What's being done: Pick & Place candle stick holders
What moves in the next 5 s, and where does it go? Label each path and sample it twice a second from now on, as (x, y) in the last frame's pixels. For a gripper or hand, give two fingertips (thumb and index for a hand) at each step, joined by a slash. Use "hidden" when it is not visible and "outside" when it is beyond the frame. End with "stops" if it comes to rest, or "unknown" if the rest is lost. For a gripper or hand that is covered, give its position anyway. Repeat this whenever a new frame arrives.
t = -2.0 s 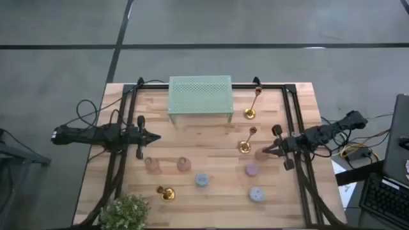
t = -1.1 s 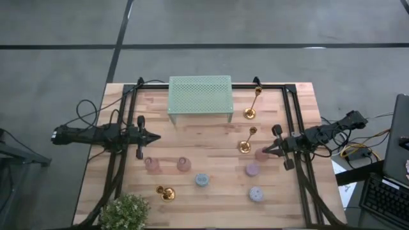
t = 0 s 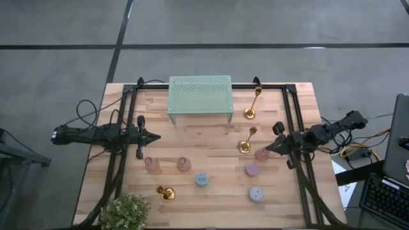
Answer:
gold candlestick holder: (247, 141) (247, 141) (247, 141) (247, 141) (247, 140) (247, 138) (243, 130) (233, 110) (224, 84) (224, 70) (223, 69)
robot's right gripper: (266, 148)/(266, 148) (262, 147)/(261, 146) (253, 147)/(254, 138) (250, 142)/(252, 132) (247, 140)/(249, 133) (248, 135)/(248, 135) (247, 126)/(248, 126) (235, 104)/(235, 103) (224, 74)/(224, 74) (223, 61)/(223, 61) (225, 57)/(226, 57)

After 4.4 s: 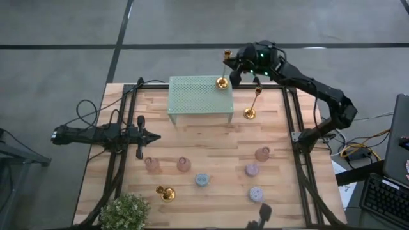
human hand: outside outside outside (207, 33)/(206, 39) (127, 42)/(126, 49) (48, 60)/(47, 68) (14, 120)/(18, 129) outside outside outside outside
robot's right gripper: (224, 62)/(224, 61) (225, 57)/(226, 57) (224, 58)/(224, 58) (224, 60)/(225, 57) (223, 62)/(226, 56) (237, 72)/(240, 64) (256, 93)/(259, 85) (262, 105)/(265, 97) (253, 103)/(256, 95) (253, 99)/(254, 95) (252, 96)/(252, 96)

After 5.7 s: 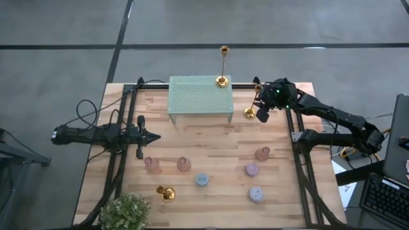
gold candlestick holder: (252, 102) (255, 102) (254, 102) (254, 103) (254, 101) (253, 100) (249, 102) (225, 99) (205, 88) (200, 75) (201, 72)
robot's right gripper: (252, 103)/(254, 100) (255, 106)/(258, 101) (252, 105)/(255, 100) (250, 99)/(254, 94) (252, 97)/(252, 96) (252, 95)/(252, 95) (248, 97)/(248, 97) (221, 96)/(221, 95) (198, 84)/(198, 83) (195, 68)/(195, 68) (195, 65)/(196, 65)

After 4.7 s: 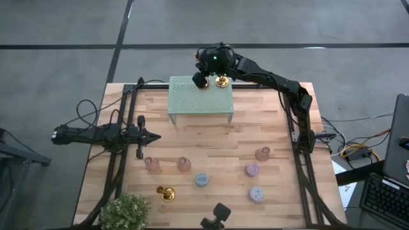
robot's right gripper: (197, 66)/(197, 65) (195, 64)/(196, 64) (196, 65)/(196, 65) (194, 67)/(196, 65) (196, 76)/(199, 72) (199, 91)/(201, 87) (196, 96)/(196, 96) (197, 93)/(197, 93) (196, 90)/(196, 90) (197, 86)/(197, 86) (198, 82)/(198, 82)

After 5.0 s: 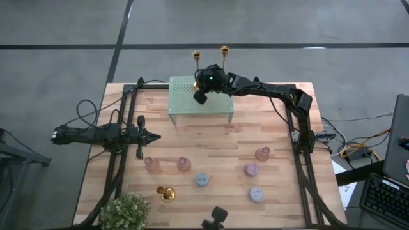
robot's left gripper: (162, 138)/(162, 139) (162, 138)/(162, 139) (162, 138)/(162, 139) (162, 138)/(162, 139) (162, 138)/(162, 139) (162, 138)/(162, 139) (162, 137)/(162, 138) (160, 130)/(160, 131) (161, 138)/(160, 140) (165, 157)/(158, 168) (167, 180)/(160, 192)
robot's right gripper: (198, 82)/(198, 82) (199, 80)/(199, 80) (199, 79)/(199, 79) (196, 93)/(196, 93) (209, 113)/(209, 113) (234, 132)/(234, 132) (245, 145)/(245, 145) (253, 141)/(253, 140) (260, 141)/(260, 141) stops

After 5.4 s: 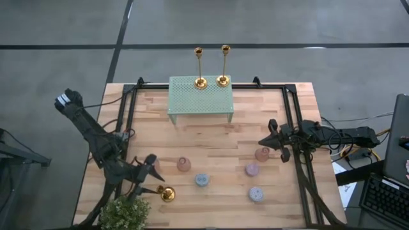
gold candlestick holder: (166, 194) (166, 194) (166, 194) (166, 194) (166, 193) (166, 191) (169, 184) (173, 172) (178, 157) (181, 144) (183, 133)
robot's left gripper: (164, 181)/(159, 193) (165, 181)/(161, 193) (162, 183)/(157, 195) (166, 184)/(162, 195) (168, 186)/(165, 195) (168, 186)/(167, 191) (170, 178)/(170, 183) (175, 162)/(175, 166) (180, 148)/(181, 151) (183, 132)/(185, 135) (185, 122)/(187, 125)

